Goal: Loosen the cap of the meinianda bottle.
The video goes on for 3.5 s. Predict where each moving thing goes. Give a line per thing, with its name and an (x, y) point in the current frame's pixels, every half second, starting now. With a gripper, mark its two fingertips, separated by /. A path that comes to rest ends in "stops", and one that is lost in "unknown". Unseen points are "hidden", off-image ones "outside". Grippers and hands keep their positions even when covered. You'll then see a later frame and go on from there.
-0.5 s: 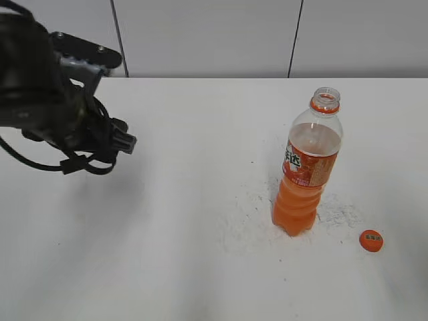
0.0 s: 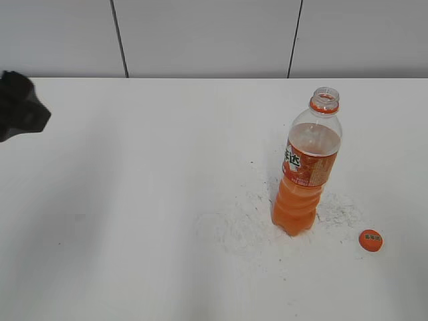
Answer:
robot's left gripper: (7, 101)/(51, 124) outside outside stops

